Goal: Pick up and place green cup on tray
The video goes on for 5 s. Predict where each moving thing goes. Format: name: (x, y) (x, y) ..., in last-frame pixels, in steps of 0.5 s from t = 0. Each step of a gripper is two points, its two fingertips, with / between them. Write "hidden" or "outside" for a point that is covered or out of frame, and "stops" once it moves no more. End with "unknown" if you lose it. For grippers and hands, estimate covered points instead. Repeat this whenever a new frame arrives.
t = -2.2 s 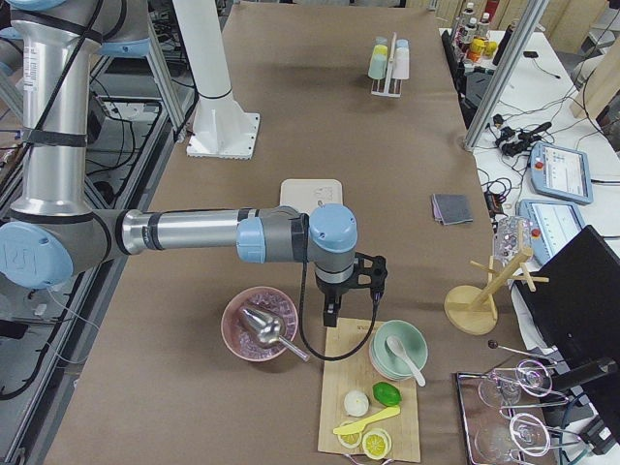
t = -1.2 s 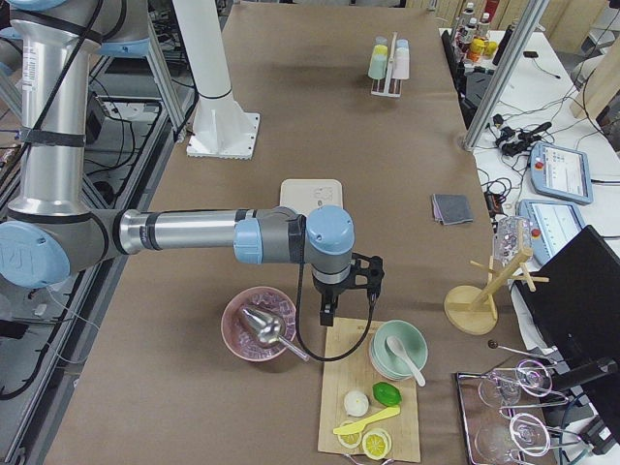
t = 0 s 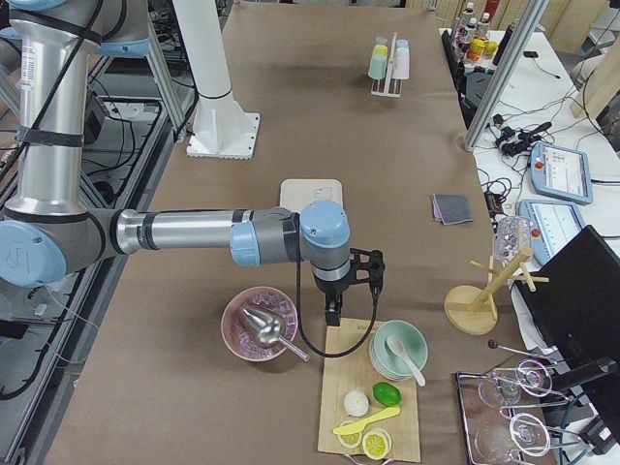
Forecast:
robot's left gripper: outside/(353, 3) outside/(353, 2) outside outside (356, 19)/(353, 28) (353, 36)/(338, 47) (358, 46)/(340, 56) (364, 52)/(350, 56) (369, 55)/(358, 51) (371, 63)/(361, 55) (372, 66)/(362, 57)
robot's right gripper: (339, 285)/(337, 320) (337, 287)/(335, 322) (340, 269)/(337, 302) (346, 239)/(343, 269) (332, 227)/(332, 255) (322, 231)/(322, 257) (313, 234)/(314, 259) (309, 235)/(309, 257) (308, 242)/(308, 261) (309, 243)/(309, 259) (309, 242)/(309, 256)

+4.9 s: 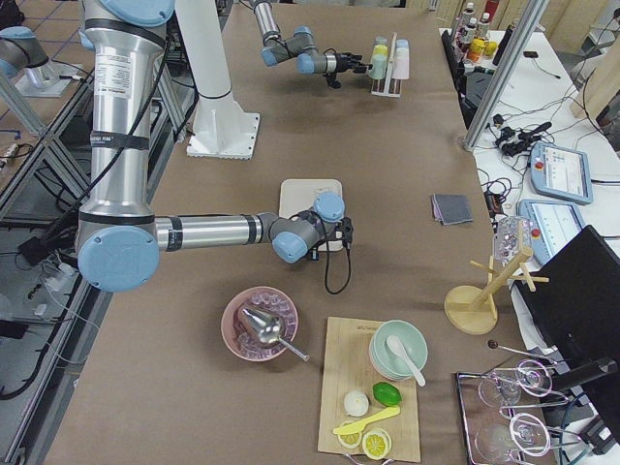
cream rectangular tray: (311, 215) (311, 215) (311, 213) (313, 207) (322, 192) (331, 177) (336, 158) (340, 138) (339, 130) (335, 132) (331, 133)
pale green cup: (378, 67) (378, 67) (378, 67) (378, 67) (378, 67) (378, 67) (378, 65) (379, 62) (379, 58) (379, 53) (379, 48)
robot's left gripper: (372, 66)/(362, 57) (374, 68)/(364, 59) (376, 72)/(366, 62) (380, 71)/(370, 62) (383, 69)/(373, 60) (384, 69)/(375, 59) (385, 66)/(378, 59) (385, 63)/(378, 56) (385, 60)/(379, 53) (386, 57)/(379, 50) (385, 50)/(379, 43)
robot's right gripper: (309, 241)/(309, 256) (309, 243)/(309, 258) (309, 246)/(309, 255) (311, 246)/(311, 247) (312, 238)/(312, 239) (326, 213)/(326, 214) (339, 179)/(339, 180) (337, 160)/(337, 161) (337, 151)/(337, 152) (330, 152)/(330, 153) (328, 156)/(328, 157)

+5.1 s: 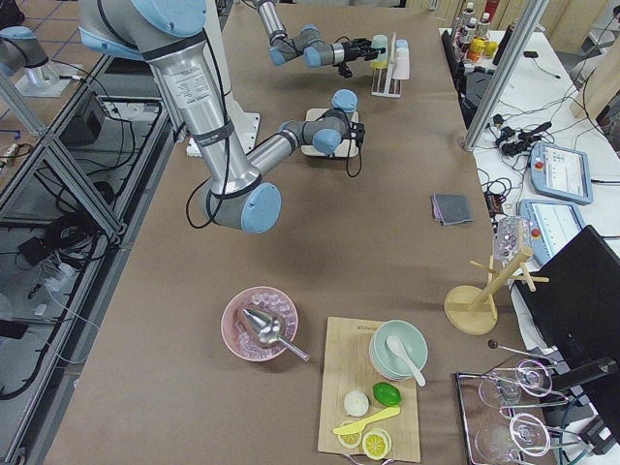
pale green cup: (379, 47) (380, 51) (382, 55) (379, 62) (365, 80) (351, 98) (344, 108) (339, 115) (337, 119) (336, 122) (335, 125)
robot's left gripper: (385, 48)/(379, 41) (387, 32)/(381, 27) (396, 33)/(390, 35) (390, 56)/(380, 66) (379, 83)/(366, 93) (359, 104)/(344, 110) (347, 115)/(333, 118) (344, 122)/(330, 123) (342, 127)/(329, 129) stops
robot's right gripper: (328, 156)/(328, 157) (328, 157)/(328, 158) (329, 152)/(328, 163) (339, 148)/(338, 168) (364, 168)/(365, 189) (382, 194)/(385, 216) (386, 218)/(391, 242) (352, 269)/(355, 298) (314, 305)/(314, 339) (311, 312)/(310, 346) (312, 312)/(311, 346)

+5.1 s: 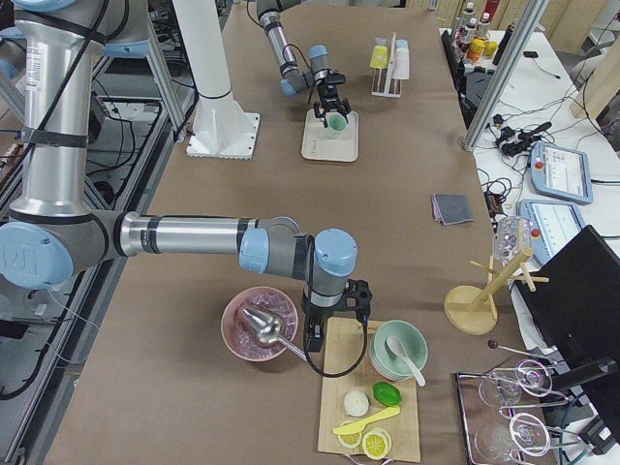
robot's left gripper: (346, 125)/(328, 128) (346, 124)/(327, 127) (348, 116)/(329, 119) (352, 106)/(332, 109) (357, 96)/(337, 101) (392, 67)/(376, 79) (404, 29)/(396, 43) (389, 13)/(387, 23) (376, 6)/(375, 13) outside/(357, 3) outside
robot's right gripper: (312, 312)/(312, 346) (316, 311)/(316, 345) (319, 308)/(320, 343) (321, 304)/(322, 338) stops

